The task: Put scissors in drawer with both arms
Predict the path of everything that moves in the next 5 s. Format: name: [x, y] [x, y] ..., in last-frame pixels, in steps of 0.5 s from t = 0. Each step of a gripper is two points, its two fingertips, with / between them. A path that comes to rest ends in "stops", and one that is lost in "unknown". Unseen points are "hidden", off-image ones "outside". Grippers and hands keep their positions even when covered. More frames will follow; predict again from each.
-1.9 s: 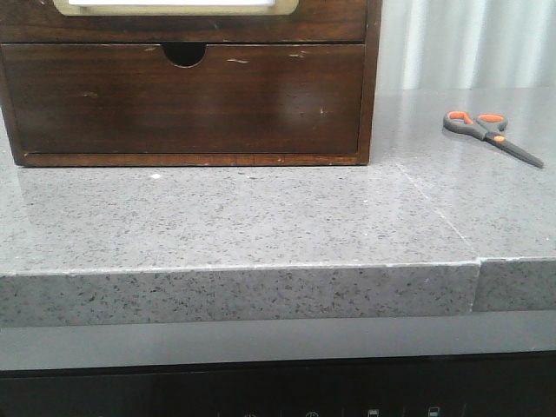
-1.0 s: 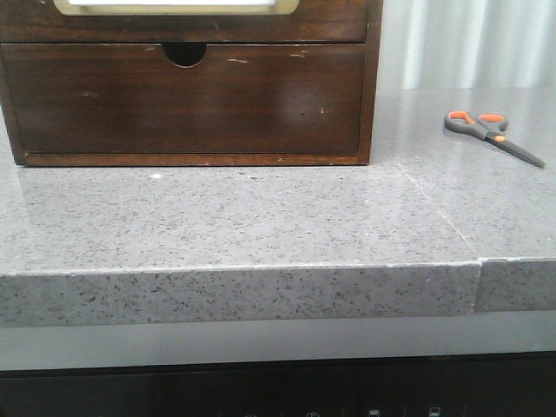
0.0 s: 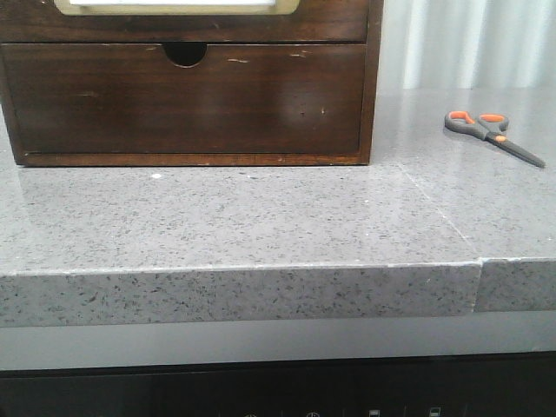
wooden drawer with white handle: [182, 19] [182, 19] [182, 19] [182, 19] [182, 19] [182, 19] [183, 19] [185, 20] [194, 24] [205, 30] [207, 35]
left gripper: outside outside outside outside outside [88, 59]/[86, 0] [115, 23]/[115, 0] [98, 18]/[98, 0] [63, 23]/[63, 0] [28, 31]/[28, 0] outside

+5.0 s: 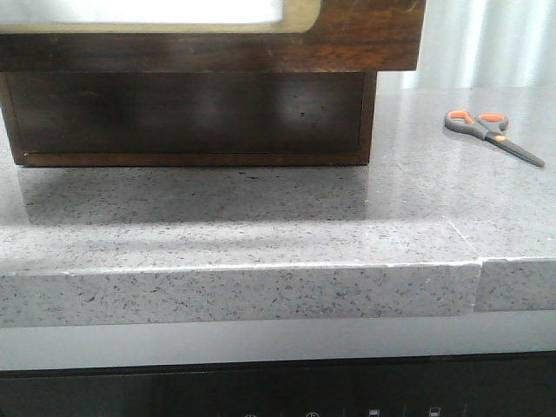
right gripper: outside outside outside outside outside [535, 64]/[554, 63] [509, 103]/[551, 99] [482, 152]/[536, 146] [494, 150]/[518, 146] outside outside

